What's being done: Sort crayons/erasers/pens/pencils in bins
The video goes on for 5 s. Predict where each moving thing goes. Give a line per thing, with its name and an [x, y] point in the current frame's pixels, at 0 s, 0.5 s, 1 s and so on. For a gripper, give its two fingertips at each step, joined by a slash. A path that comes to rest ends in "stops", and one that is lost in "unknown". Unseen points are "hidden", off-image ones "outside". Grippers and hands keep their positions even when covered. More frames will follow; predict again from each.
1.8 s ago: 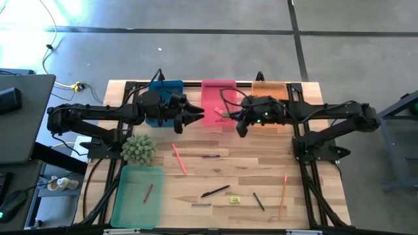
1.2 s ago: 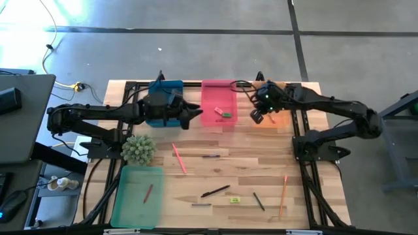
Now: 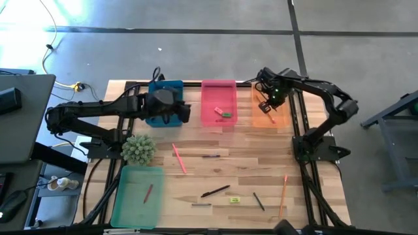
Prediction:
robot's left gripper: [186, 102]/[191, 106] [183, 114]/[188, 116] [183, 127]/[188, 130] [179, 137]/[184, 140] [187, 135]/[192, 137] [201, 124]/[204, 128] [209, 135]/[211, 139] [210, 147]/[212, 153] [209, 152]/[210, 159] [208, 153]/[209, 159] [208, 156]/[208, 156]

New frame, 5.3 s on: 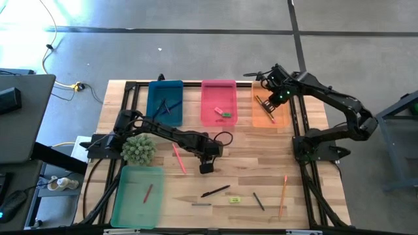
robot's left gripper: [208, 157]/[209, 157] [205, 161]/[205, 161] [192, 165]/[192, 165] [164, 178]/[164, 178] [142, 189]/[142, 189] [142, 193]/[142, 193] [138, 192]/[143, 194] [138, 188]/[144, 191] [158, 159]/[163, 161] [168, 147]/[171, 152] [178, 149]/[179, 155]
robot's right gripper: [271, 103]/[272, 102] [271, 103]/[272, 102] [271, 102]/[272, 101] [270, 102]/[271, 101] [268, 102]/[270, 101] [267, 102]/[268, 101] [263, 104]/[264, 103] [258, 108]/[258, 107] [254, 123]/[255, 122] [253, 139]/[254, 138] [254, 155]/[255, 153]

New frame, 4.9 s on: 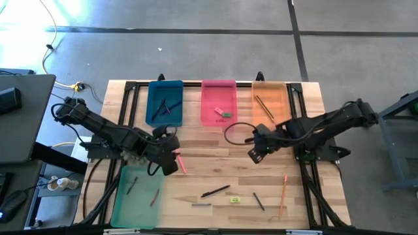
robot's left gripper: [178, 148]/[180, 153] [175, 155]/[178, 159] stops
robot's right gripper: [255, 151]/[256, 150] [237, 169]/[239, 164] [233, 178]/[233, 171] [240, 189]/[239, 182] [237, 201]/[236, 190] [237, 205]/[236, 194] [236, 203]/[236, 194] [237, 199]/[237, 197] [239, 200]/[239, 197] [233, 185]/[234, 182] [225, 149]/[226, 146]

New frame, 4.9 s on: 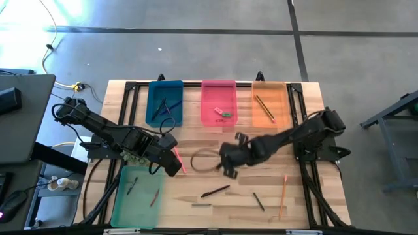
pink pencil: [179, 159] [179, 159] [179, 159] [179, 159] hidden hidden hidden hidden hidden [189, 164] [195, 167]
robot's left gripper: [174, 157]/[178, 161] [175, 155]/[178, 159] [176, 154]/[180, 158] [177, 155]/[184, 156] [178, 158]/[184, 157] [177, 162]/[184, 161] [175, 164]/[182, 163] [175, 164]/[178, 164] [177, 165]/[177, 165] [181, 167]/[181, 167] [194, 171]/[194, 171]
robot's right gripper: [226, 156]/[227, 154] [226, 123]/[227, 121] [225, 107]/[226, 105] [221, 106]/[221, 104] [220, 108]/[220, 106] [220, 107]/[220, 104] [223, 104]/[224, 98] [226, 95]/[228, 89] [241, 77]/[244, 72] [238, 79]/[241, 76] [244, 77]/[246, 72]

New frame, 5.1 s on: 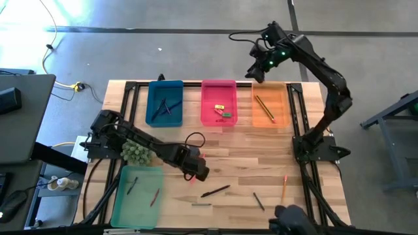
robot's left gripper: [196, 171]/[196, 171] [198, 169]/[200, 170] [214, 156]/[217, 157] [215, 140]/[216, 141] [208, 142]/[209, 142] [208, 143]/[212, 146] [206, 148]/[210, 150] [205, 151]/[209, 153] [202, 154]/[205, 156] stops
robot's right gripper: [245, 78]/[247, 73] [252, 80]/[255, 75] [254, 81]/[256, 76] [254, 83]/[257, 78] [254, 82]/[257, 77] [254, 82]/[257, 77] [254, 81]/[257, 77] [256, 80]/[259, 76] [255, 80]/[259, 75] [261, 75]/[264, 69] [266, 94]/[268, 89]

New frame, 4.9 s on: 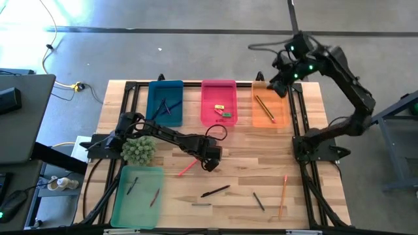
pink pencil: [191, 165] [191, 165] [191, 166] [196, 166] [212, 169] [242, 161] [244, 159] stops
robot's left gripper: [202, 156]/[202, 157] [204, 156]/[204, 157] [204, 158]/[205, 158] [209, 157]/[209, 157] [226, 157]/[226, 157] [242, 146]/[242, 146] [244, 143]/[244, 143] stops
robot's right gripper: [266, 89]/[269, 84] [262, 114]/[264, 110] [259, 136]/[262, 132] [261, 146]/[262, 141] [264, 156]/[265, 151] [268, 150]/[268, 145] [269, 143]/[272, 138] [265, 145]/[267, 138] [258, 152]/[259, 147] [249, 149]/[250, 144] [248, 152]/[249, 146]

